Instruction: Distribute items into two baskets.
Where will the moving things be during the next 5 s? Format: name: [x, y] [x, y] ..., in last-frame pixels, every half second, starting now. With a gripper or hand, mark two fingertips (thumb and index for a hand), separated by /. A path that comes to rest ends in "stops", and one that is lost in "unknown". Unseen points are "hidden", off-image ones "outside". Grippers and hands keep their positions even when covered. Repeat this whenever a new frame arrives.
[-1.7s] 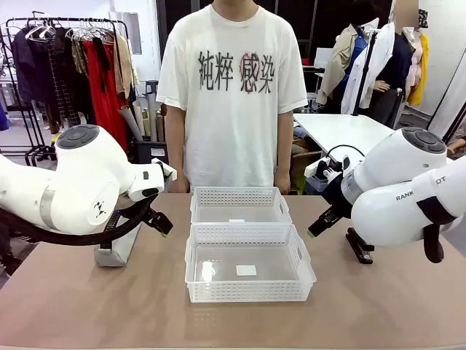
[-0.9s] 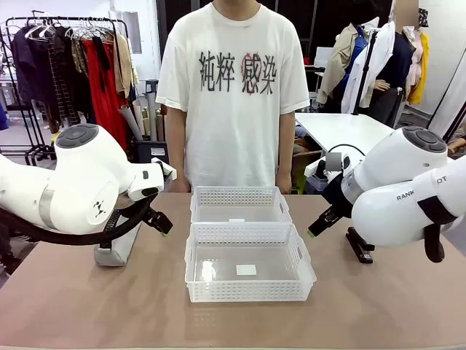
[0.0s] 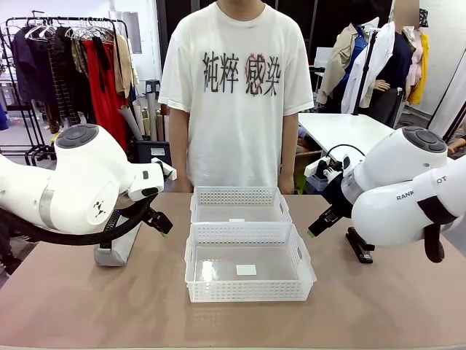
robot's left gripper: [166, 234]/[143, 220] [167, 234]/[143, 220] [170, 229]/[144, 219] [184, 200]/[157, 201] [185, 198]/[158, 199] [193, 190]/[167, 199] [196, 137]/[180, 165] [175, 87]/[170, 124] [165, 67]/[168, 109] [165, 70]/[168, 111] [163, 77]/[166, 119]
robot's right gripper: [331, 218]/[310, 234] [331, 218]/[310, 233] [318, 215]/[296, 224] [312, 203]/[292, 199] [312, 202]/[292, 198] [300, 195]/[284, 178] [301, 156]/[294, 123] [321, 120]/[324, 80] [336, 110]/[342, 69] [335, 111]/[341, 70] [334, 114]/[341, 73]

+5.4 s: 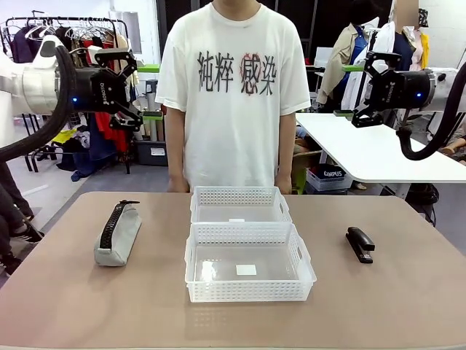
hand on the left: [188, 192]/[182, 198] [186, 192]/[181, 198] [168, 158]/[149, 170] [145, 172]/[123, 187] [147, 174]/[127, 192] [152, 174]/[133, 191] [154, 175]/[136, 192] [157, 176]/[139, 193] [158, 176]/[140, 193] stops
robot's left gripper: [159, 73]/[162, 115] [157, 73]/[160, 115] [158, 73]/[161, 115] [158, 73]/[161, 115] [158, 73]/[161, 115] [158, 73]/[161, 115] [154, 108]/[140, 139] [123, 149]/[97, 155] [127, 160]/[101, 163] [126, 165]/[100, 167] [130, 195]/[102, 192]

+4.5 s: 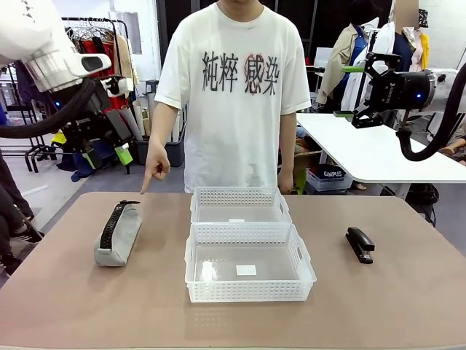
grey pencil case with black zipper: [118, 234] [118, 234] [118, 234] [118, 234] [118, 234] [118, 234] [118, 234] [115, 235] [110, 225] [105, 215] [106, 181]
hand on the left: [159, 176]/[141, 193] [159, 177]/[142, 194] [160, 178]/[144, 196] [161, 178]/[145, 196] [161, 177]/[146, 196] [161, 176]/[146, 195] [162, 176]/[147, 194] [164, 176]/[149, 194] [165, 173]/[150, 190] [166, 170]/[150, 186] [178, 176]/[172, 186]
robot's left gripper: [126, 165]/[100, 167] [130, 195]/[102, 192] [130, 212]/[100, 206] [125, 219]/[94, 215] [123, 223]/[92, 220] [123, 221]/[92, 218] [123, 227]/[93, 223] [115, 227]/[99, 225] [110, 226]/[106, 225] [105, 213]/[101, 212] [107, 171]/[103, 171]

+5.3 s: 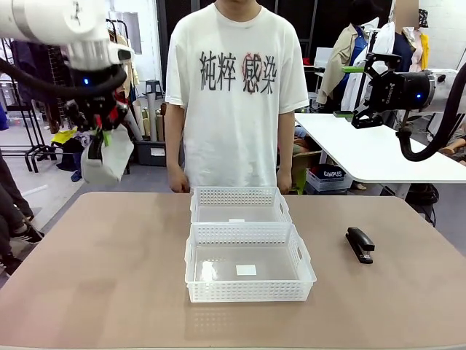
grey pencil case with black zipper: [107, 153] [101, 114] [103, 114] [103, 114] [103, 114] [103, 114] [109, 117] [114, 120] [119, 122] [155, 134] [190, 146]
hand on the left: [188, 190]/[181, 192] [189, 190]/[183, 193] [189, 189]/[185, 193] [205, 149]/[204, 162] [208, 179]/[206, 203] [206, 184]/[204, 209] [209, 184]/[207, 209] [212, 185]/[210, 209] [216, 185]/[213, 209] [215, 183]/[213, 207] [214, 181]/[212, 204]
hand on the right: [277, 190]/[282, 195] [277, 190]/[281, 195] [276, 190]/[281, 195] [274, 188]/[278, 194] [265, 184]/[268, 190] [265, 187]/[268, 193] [268, 188]/[271, 193] [271, 188]/[275, 193] [275, 188]/[278, 193] [275, 186]/[280, 192] [275, 183]/[282, 191]
robot's left gripper: [107, 143]/[102, 142] [101, 104]/[96, 104] [103, 101]/[98, 101] [103, 101]/[99, 101] [103, 101]/[99, 101] [103, 101]/[99, 101] [103, 101]/[99, 101] [103, 102]/[99, 101] [118, 110]/[115, 109] [150, 124]/[148, 122] [187, 134]/[186, 132]

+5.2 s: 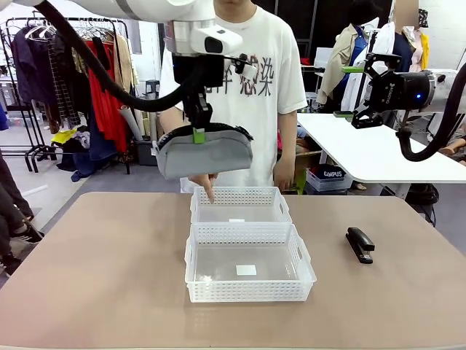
grey pencil case with black zipper: [205, 151] [224, 163] [227, 167] [229, 169] [229, 169] [229, 169] [229, 169] [228, 170] [229, 175] [236, 198] [245, 221]
hand on the left: [213, 180]/[212, 203] [180, 170]/[174, 175] [178, 179]/[173, 183] [180, 182]/[176, 186] [183, 181]/[179, 185] [183, 181]/[179, 186] [179, 186]/[175, 190] [179, 187]/[175, 191] [182, 185]/[178, 189] [187, 185]/[183, 190] [188, 186]/[184, 190]
hand on the right: [275, 182]/[282, 191] [282, 144]/[299, 117] [277, 150]/[296, 121] [276, 152]/[295, 120] [277, 145]/[299, 112] [277, 156]/[292, 145] [275, 184]/[279, 206] [274, 185]/[278, 208] [272, 183]/[277, 207] [267, 180]/[276, 204] [267, 181]/[276, 206]
robot's left gripper: [199, 141]/[198, 139] [218, 155]/[218, 153] [223, 160]/[222, 158] [223, 161]/[222, 159] [223, 161]/[222, 159] [223, 161]/[222, 159] [223, 161]/[222, 159] [223, 161]/[222, 159] [223, 165]/[222, 163] [231, 188]/[231, 186] [241, 213]/[241, 211]

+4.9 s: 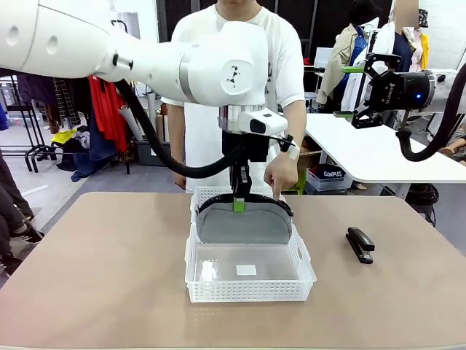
grey pencil case with black zipper: [244, 219] [249, 225] [254, 231] [251, 237] [247, 245] [244, 253] [245, 258] stops
robot's left gripper: [238, 208]/[238, 206] [249, 221]/[248, 219] [250, 223]/[249, 221] [247, 223]/[247, 221] [241, 237]/[240, 235] [239, 246]/[238, 243] [241, 250]/[240, 246] [243, 254]/[239, 239] [244, 253]/[238, 233] [243, 246]/[237, 226] [242, 243]/[236, 223]

